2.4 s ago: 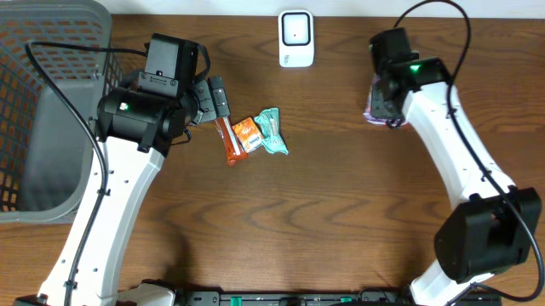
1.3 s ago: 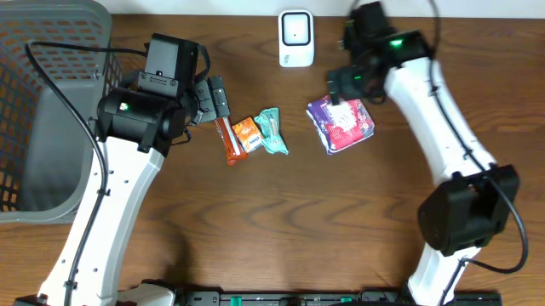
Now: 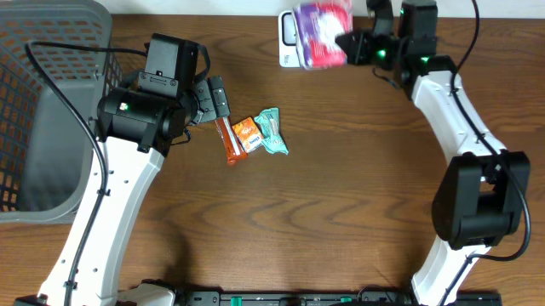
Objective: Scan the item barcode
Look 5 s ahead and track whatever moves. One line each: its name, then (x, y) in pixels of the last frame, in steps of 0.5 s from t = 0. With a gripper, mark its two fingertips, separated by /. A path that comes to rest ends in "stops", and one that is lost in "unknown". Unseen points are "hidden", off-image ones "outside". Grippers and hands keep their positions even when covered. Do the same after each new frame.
purple and pink packet: (323, 35) (285, 32) (399, 31) (444, 69) (482, 100) (489, 99) (496, 98) (502, 97) stops
right gripper: (341, 46)/(336, 38) (299, 48)/(297, 38) (404, 49)/(406, 37) (432, 63)/(431, 48) (449, 75)/(444, 58) (416, 78)/(409, 61) (383, 80)/(374, 64) (343, 90)/(334, 73) (279, 130)/(271, 106) (259, 135)/(253, 109) (267, 144)/(262, 123)

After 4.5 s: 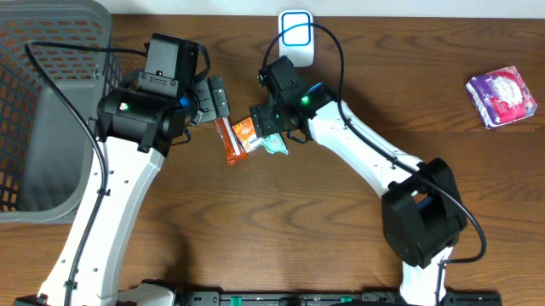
teal wrapped packet: (272, 131) (275, 135) (318, 119) (318, 128) (318, 131) (317, 129) (308, 94) (290, 12) (299, 18) (350, 37) (411, 59)
right gripper: (259, 135)/(253, 109) (267, 144)/(262, 123) (318, 120)/(318, 104) (319, 131)/(315, 108) (317, 131)/(313, 106) (312, 130)/(309, 107) (302, 105)/(300, 85) (287, 36)/(286, 14) (296, 45)/(295, 27) (304, 59)/(300, 41) (310, 75)/(304, 55)

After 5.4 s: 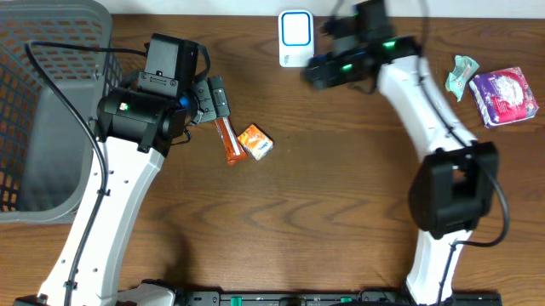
small orange and white packet: (255, 141) (255, 141) (253, 142) hidden hidden hidden hidden hidden (425, 103) stops
right gripper: (316, 88)/(307, 66) (269, 132)/(258, 115) (260, 146)/(252, 130) (270, 109)/(264, 94) (284, 61)/(280, 46) (309, 40)/(305, 24) (349, 60)/(346, 43) (390, 80)/(387, 62) (380, 92)/(375, 74) (295, 94)/(283, 75) (259, 111)/(249, 88)

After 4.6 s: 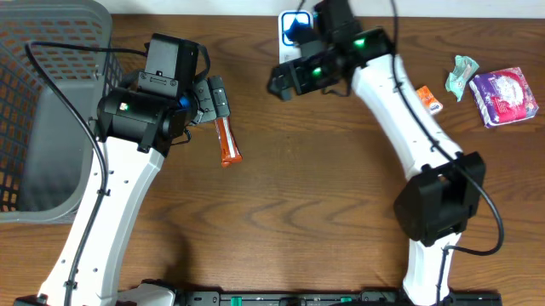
red-orange snack bar: (225, 133) (225, 133) (225, 133) (225, 133) (225, 133) (264, 129) (299, 126) (310, 124) (310, 124) (316, 124) (322, 125)
right gripper: (282, 99)/(270, 80) (254, 114)/(244, 90) (243, 122)/(235, 97) (237, 128)/(231, 108) (231, 134)/(227, 119) (262, 131)/(258, 114) (286, 126)/(279, 104) (288, 125)/(280, 102) (291, 133)/(283, 114) (299, 133)/(291, 116) (308, 129)/(301, 114)

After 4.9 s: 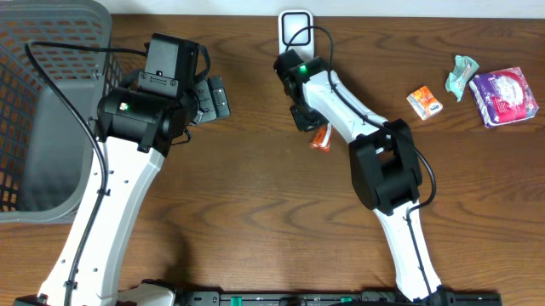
red-orange snack bar: (324, 124) (314, 127) (306, 125) (301, 118) (301, 118) (301, 118) (301, 118) (307, 122) (311, 131) (312, 142) (312, 143)
right gripper: (308, 130)/(300, 114) (309, 124)/(304, 114) (328, 127)/(324, 121) (343, 127)/(338, 122) (300, 113)/(296, 91) (283, 114)/(281, 88) (282, 120)/(282, 97) (291, 123)/(290, 102) (303, 128)/(301, 107) (312, 132)/(307, 109) (305, 134)/(296, 111)

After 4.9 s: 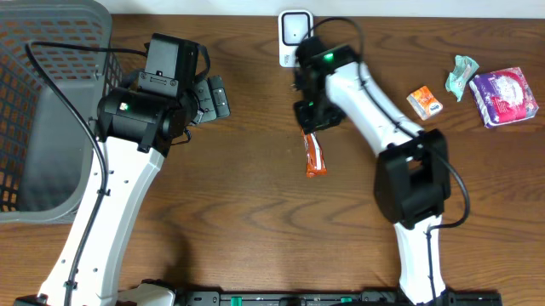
red-orange snack bar: (312, 143) (314, 142) (316, 142) (314, 142) (274, 133) (262, 130) (261, 130) (265, 133) (290, 149) (308, 154) (321, 164)
right gripper: (305, 132)/(296, 108) (305, 139)/(297, 118) (305, 147)/(298, 128) (302, 152)/(296, 134) (294, 136)/(291, 127) (290, 122)/(287, 115) (269, 121)/(266, 106) (247, 127)/(247, 103) (269, 145)/(266, 122) (278, 145)/(274, 119) (292, 159)/(288, 134)

